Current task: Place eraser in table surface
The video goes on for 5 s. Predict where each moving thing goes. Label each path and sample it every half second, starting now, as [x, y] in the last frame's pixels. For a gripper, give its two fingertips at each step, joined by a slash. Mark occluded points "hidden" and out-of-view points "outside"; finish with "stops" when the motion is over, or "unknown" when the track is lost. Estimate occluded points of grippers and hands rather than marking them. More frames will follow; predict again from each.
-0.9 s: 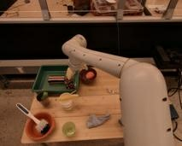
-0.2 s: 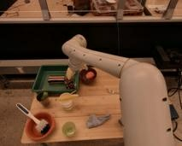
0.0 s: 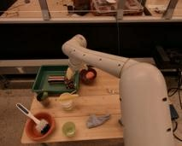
black striped eraser: [56, 80] [56, 80] [56, 80] [56, 80] [56, 80] [56, 80] [56, 80] [56, 80] [55, 80] [54, 76] [56, 68]
robot's right gripper: [85, 70]/[70, 79] [85, 70]/[70, 79] [85, 70]/[70, 79] [74, 66]/[60, 77] [59, 65]/[47, 77] [62, 67]/[52, 78] [62, 70]/[52, 80] [62, 74]/[52, 85] [61, 77]/[55, 83] [57, 76]/[56, 76] [58, 68]/[57, 69]

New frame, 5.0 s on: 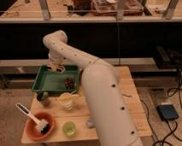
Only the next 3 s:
black striped eraser: [56, 68] [73, 73] [90, 77] [91, 78] [92, 82] [95, 90] [96, 96]
robot's right gripper: [58, 68]/[57, 69] [74, 71]/[74, 72] [91, 78]/[90, 79] [93, 80]/[92, 80] [94, 82]/[93, 82] [96, 91]/[93, 94] [101, 93]/[91, 102]

